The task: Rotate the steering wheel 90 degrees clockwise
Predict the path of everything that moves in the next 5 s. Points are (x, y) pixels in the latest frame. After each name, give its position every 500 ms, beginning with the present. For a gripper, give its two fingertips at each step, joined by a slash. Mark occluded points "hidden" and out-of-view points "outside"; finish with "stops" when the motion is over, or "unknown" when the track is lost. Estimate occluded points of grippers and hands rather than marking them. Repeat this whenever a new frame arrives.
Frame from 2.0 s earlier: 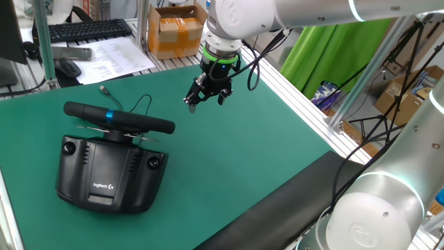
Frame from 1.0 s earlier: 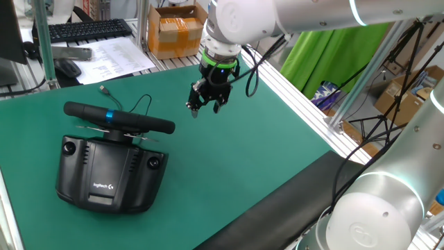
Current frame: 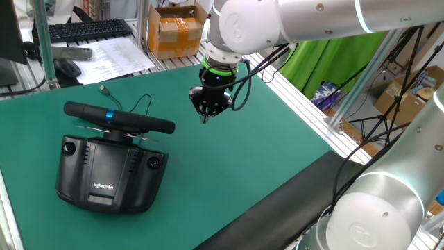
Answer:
gripper: (203, 122)/(203, 122) (201, 122)/(201, 122) (198, 121)/(198, 121) (191, 117)/(195, 119) (179, 114)/(195, 122) (170, 117)/(189, 128) (163, 120)/(182, 131) (157, 123)/(173, 135) (157, 127)/(168, 135) stops

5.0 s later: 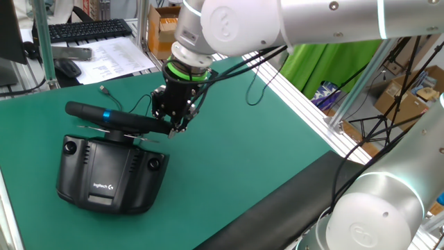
black Logitech steering wheel: (114, 158) (114, 158) (114, 158) (113, 159) (112, 159) (111, 160) (110, 161) (106, 165) (104, 167) stops
gripper: (158, 129)/(167, 135) (158, 129)/(167, 135) (158, 129)/(168, 134) (158, 129)/(168, 133) (158, 129)/(168, 132) (159, 129)/(169, 133) (156, 129)/(166, 132) (151, 131)/(162, 134) stops

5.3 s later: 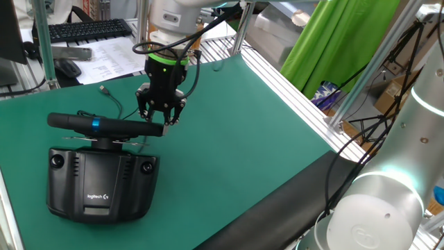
gripper: (149, 131)/(160, 133) (147, 130)/(161, 134) (141, 126)/(162, 132) (139, 124)/(162, 130) (139, 124)/(162, 130) (143, 122)/(164, 128) (150, 121)/(166, 128) (148, 119)/(168, 131) (147, 121)/(166, 134) stops

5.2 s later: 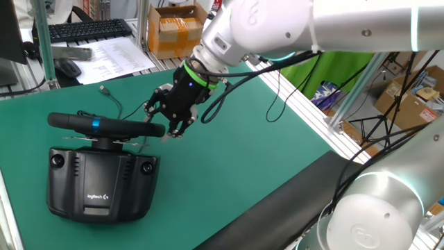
black Logitech steering wheel: (103, 168) (104, 169) (103, 169) (100, 171) (99, 172) (98, 173) (98, 173) (98, 174) (96, 176) (94, 178) (94, 180)
gripper: (143, 125)/(159, 140) (143, 130)/(153, 141) (139, 130)/(149, 141) (134, 131)/(144, 142) (133, 131)/(142, 142) (129, 131)/(138, 142) (127, 132)/(135, 143) (123, 132)/(131, 144) (118, 134)/(125, 147) (113, 137)/(120, 150) (111, 139)/(118, 152)

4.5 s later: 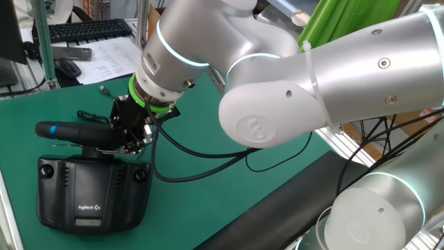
black Logitech steering wheel: (94, 178) (94, 180) (93, 182) (91, 184) (90, 185) (89, 187) (88, 189) (87, 190) (87, 190) (85, 191) (81, 192)
gripper: (113, 137)/(119, 150) (109, 140)/(116, 153) (103, 143)/(109, 156) (102, 144)/(107, 156) (97, 146)/(102, 158) (94, 147)/(98, 157) (92, 148)/(96, 159) stops

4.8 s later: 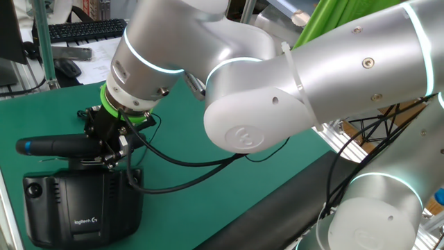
black Logitech steering wheel: (83, 192) (78, 192) (76, 191) stops
gripper: (92, 150)/(96, 158) (92, 151)/(97, 158) (88, 151)/(93, 159) (61, 156)/(65, 164) (58, 157)/(62, 164) (55, 151)/(62, 164) (53, 139)/(72, 165) (61, 136)/(86, 161) (73, 138)/(99, 158) (80, 140)/(103, 155) (89, 139)/(113, 152)

